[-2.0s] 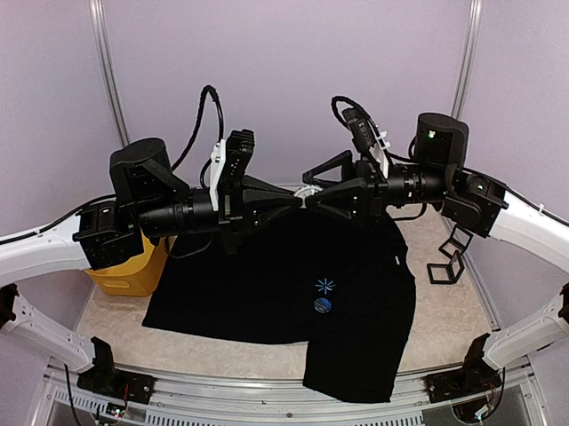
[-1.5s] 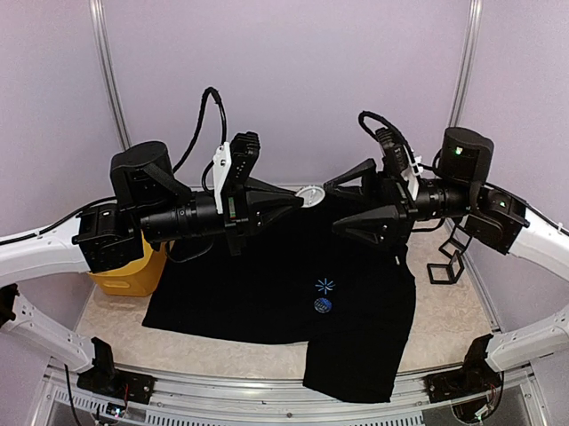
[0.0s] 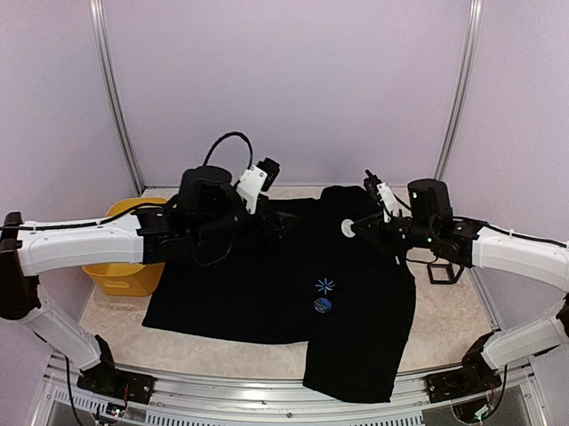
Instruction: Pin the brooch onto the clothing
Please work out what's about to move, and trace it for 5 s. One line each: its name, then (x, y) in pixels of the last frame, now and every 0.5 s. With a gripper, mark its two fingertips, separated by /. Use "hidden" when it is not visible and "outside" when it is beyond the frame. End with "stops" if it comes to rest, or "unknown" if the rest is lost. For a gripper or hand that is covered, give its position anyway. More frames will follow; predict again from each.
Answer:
green round brooch with white back: (349, 228) (367, 274) (370, 265) (366, 258) (365, 259) (358, 265) (346, 272) (346, 277) (344, 282) (340, 286) (336, 291)
robot's left gripper: (268, 201)/(296, 221) (228, 269)/(252, 277) (271, 258)/(291, 276) (334, 271)/(343, 290) (333, 289)/(335, 294) (332, 289)/(332, 289) (337, 283)/(337, 283) (338, 285)/(338, 285) (338, 284)/(338, 284) (336, 285)/(338, 291) (329, 266)/(331, 278)
robot's right gripper: (352, 228)/(352, 228) (370, 272)/(370, 272) (373, 263)/(373, 263) (369, 256)/(369, 256) (368, 256)/(368, 256) (362, 266)/(363, 266) (350, 278)/(350, 278) (351, 280)/(351, 280) (348, 286)/(348, 286) (347, 286)/(347, 286) (342, 293)/(342, 293)

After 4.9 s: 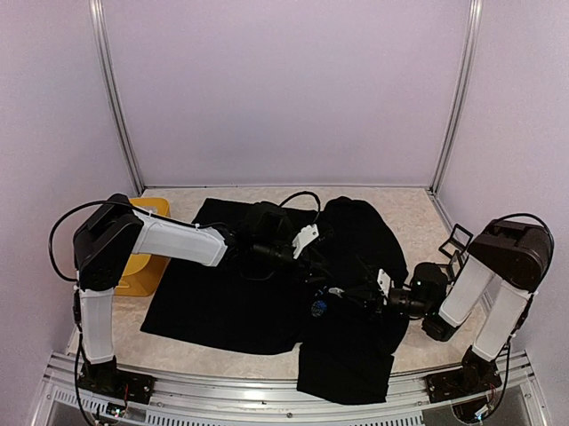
robot's left gripper: (328, 267)/(331, 279) (328, 282)/(327, 296) (331, 285)/(331, 291) (332, 289)/(332, 291) (331, 288)/(331, 288) (329, 288)/(329, 288) stops
robot's right gripper: (342, 293)/(342, 293) (342, 292)/(342, 292) (342, 293)/(342, 292) (341, 293)/(341, 293) (340, 303)/(343, 287) (343, 297)/(343, 297) (340, 295)/(340, 295) (341, 298)/(344, 289) (338, 298)/(340, 289) (337, 299)/(338, 295) (330, 299)/(335, 279)

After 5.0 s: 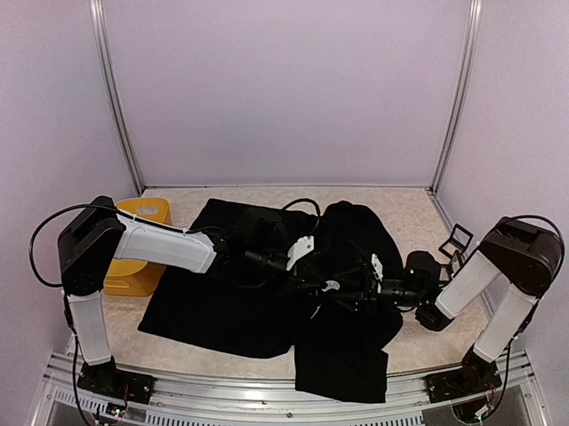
green round brooch with white back: (331, 286) (330, 285) (330, 284) (330, 281) (331, 279) hidden hidden (337, 304) (348, 294) (355, 286) hidden
black T-shirt: (290, 286) (290, 286) (290, 286) (290, 286) (290, 286) (290, 286) (290, 286) (292, 285) (299, 282) (305, 277) (307, 276)
blue round brooch: (316, 311) (315, 310) (315, 309) (314, 307) (315, 305) hidden hidden (321, 316) (332, 311) (341, 303) (342, 301)
robot's left gripper: (326, 285)/(326, 285) (325, 285)/(325, 285) (325, 284)/(325, 284) (325, 282)/(325, 283) (325, 280)/(325, 280) (325, 284)/(325, 284) (333, 308)/(331, 324) (307, 262)/(313, 283) (223, 247)/(238, 247) (222, 234)/(236, 234) (217, 236)/(234, 236)
robot's right gripper: (330, 299)/(335, 279) (328, 294)/(331, 280) (326, 290)/(330, 279) (326, 285)/(329, 277) (330, 281)/(332, 276) (338, 283)/(341, 273) (347, 265)/(355, 255) (367, 235)/(371, 234) (381, 232)/(381, 232) (390, 211)/(390, 211) (353, 290)/(353, 290)

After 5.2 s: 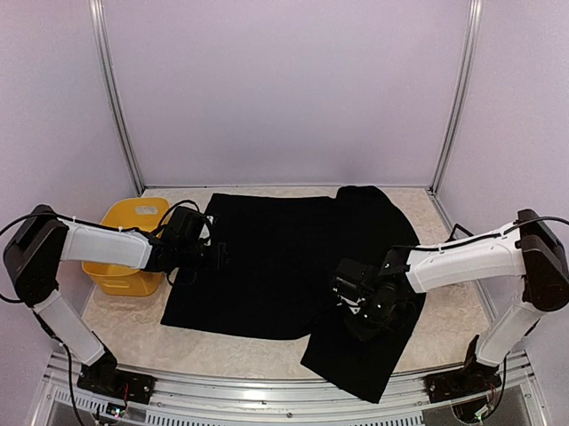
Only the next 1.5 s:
robot's left gripper: (216, 256)/(233, 257) (214, 274)/(231, 275) (213, 268)/(231, 271) (208, 235)/(228, 238)
robot's right gripper: (360, 334)/(361, 334) (377, 364)/(377, 364) (390, 351)/(390, 351) (388, 269)/(407, 268)

